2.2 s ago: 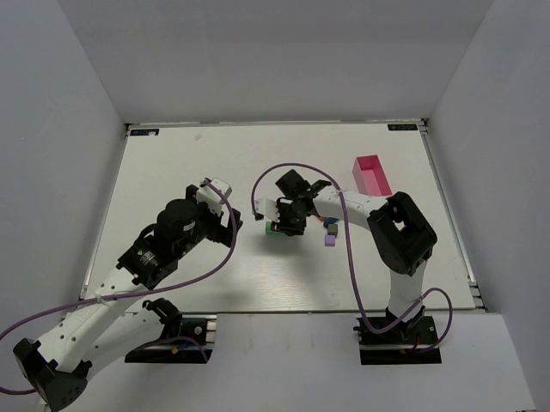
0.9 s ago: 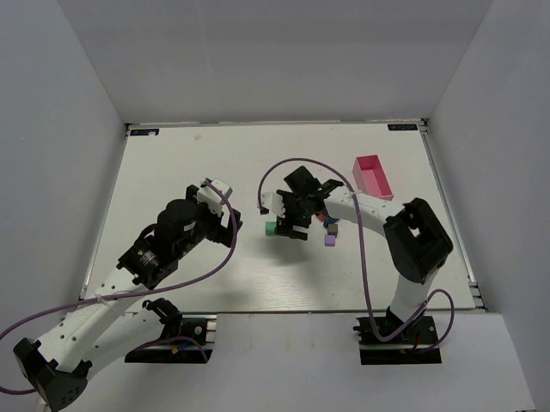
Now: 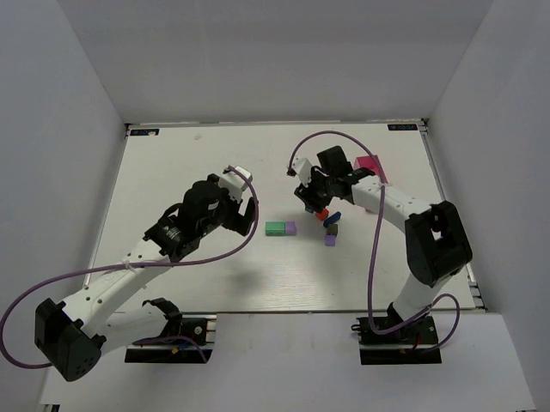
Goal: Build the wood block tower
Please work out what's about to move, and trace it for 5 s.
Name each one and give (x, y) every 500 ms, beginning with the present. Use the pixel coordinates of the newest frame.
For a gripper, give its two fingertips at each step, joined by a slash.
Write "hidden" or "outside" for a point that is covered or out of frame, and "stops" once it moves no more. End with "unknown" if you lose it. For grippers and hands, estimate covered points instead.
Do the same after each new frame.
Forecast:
dark blue cube: (310, 208) (310, 208) (310, 208) (310, 208) (309, 210) (309, 217) (303, 223) (301, 225) stops
robot's right gripper: (307, 206)/(314, 194) (303, 205)/(311, 191) (306, 208)/(314, 194) (309, 209)/(314, 200) (308, 210)/(311, 202) (309, 219)/(309, 211) (304, 226)/(303, 217) (302, 228)/(301, 219) stops

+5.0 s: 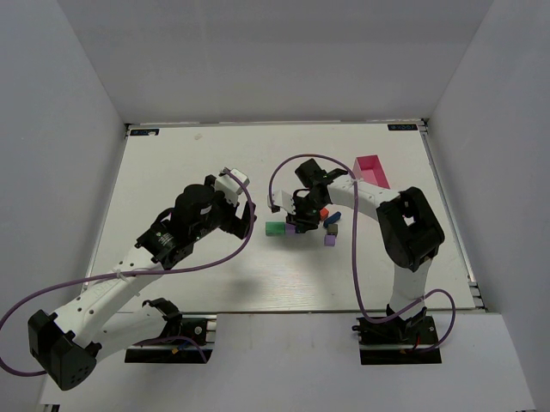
robot's right gripper: (301, 231)/(300, 222) (300, 230)/(299, 222) (300, 230)/(299, 222) (300, 230)/(299, 222) (299, 231)/(299, 222) (299, 231)/(299, 223) (301, 238)/(299, 221) (302, 240)/(300, 218) (316, 223)/(321, 197) (315, 212)/(321, 202) (315, 216)/(325, 203)

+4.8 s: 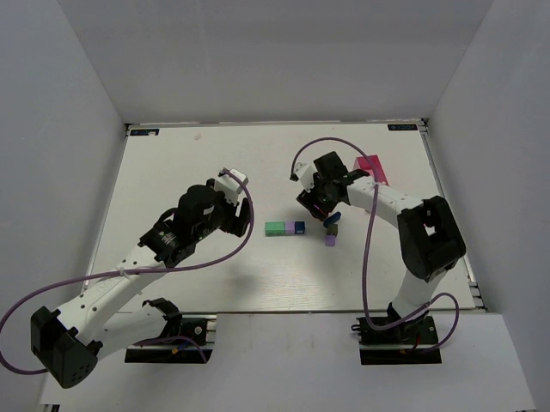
red cube: (321, 214) (321, 214) (321, 213) (309, 214) (302, 218) stops
robot's right gripper: (314, 215)/(324, 202) (318, 216)/(326, 205) (320, 216)/(325, 209) (309, 214)/(311, 206) (301, 223)/(301, 215) (302, 224)/(301, 216) (301, 225)/(300, 217) (301, 225)/(300, 217) (301, 225)/(300, 217) (301, 232)/(299, 212) (302, 231)/(301, 207)

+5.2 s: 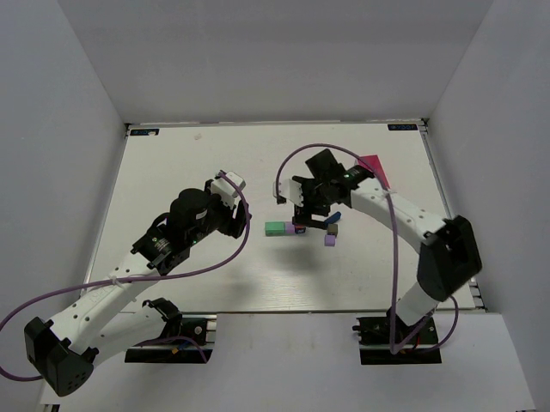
long blue block: (332, 220) (332, 220) (332, 220) (332, 220) (332, 220) (332, 220) (331, 219) (331, 216) (315, 205) (302, 213) (300, 216)
robot's right gripper: (308, 225)/(308, 199) (333, 208)/(334, 205) (339, 210)/(338, 197) (339, 218)/(335, 205) (337, 218)/(333, 207) (336, 217)/(333, 208) (336, 223)/(334, 218) (336, 218)/(335, 214) (319, 204)/(319, 201) (305, 217)/(305, 213) (304, 217)/(304, 214)

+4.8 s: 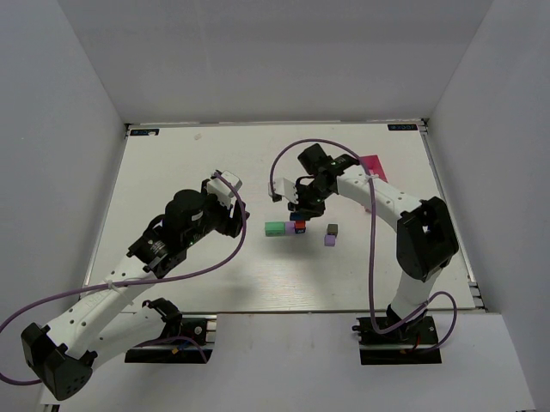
robot's right gripper: (304, 218)/(303, 214) (304, 217)/(304, 214) (304, 219)/(303, 216) (304, 219)/(304, 215) (305, 219)/(304, 215) (305, 219)/(304, 215) (305, 219)/(304, 215) (304, 219)/(304, 216) (304, 221)/(304, 215) (305, 227)/(303, 209) (306, 230)/(304, 206)

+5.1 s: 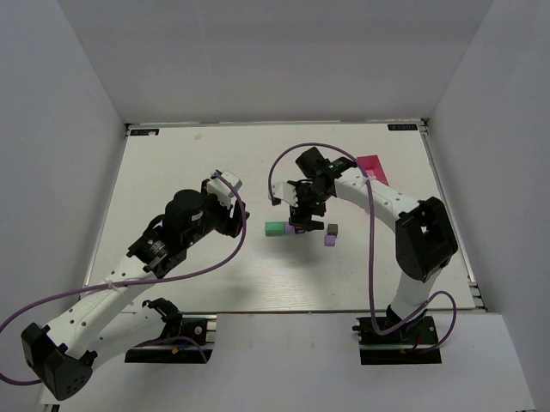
dark olive cube: (333, 229) (333, 229) (333, 229) (333, 229) (333, 229) (332, 229) (333, 228) (328, 218) (307, 210) (278, 216) (274, 222)
robot's left gripper: (230, 200)/(249, 212) (231, 200)/(249, 213) (241, 209)/(250, 216) (240, 209)/(251, 218) (240, 209)/(251, 219) (240, 209)/(251, 219) (240, 209)/(251, 219) (240, 210)/(250, 218) (232, 201)/(242, 208) (218, 196)/(229, 202) (216, 196)/(227, 201)
robot's right gripper: (307, 230)/(306, 205) (327, 227)/(329, 199) (343, 225)/(345, 214) (341, 236)/(341, 215) (338, 234)/(337, 216) (333, 234)/(332, 219) (332, 231)/(332, 223) (335, 214)/(335, 205) (304, 212)/(304, 203) (279, 219)/(278, 211) (275, 225)/(275, 216)

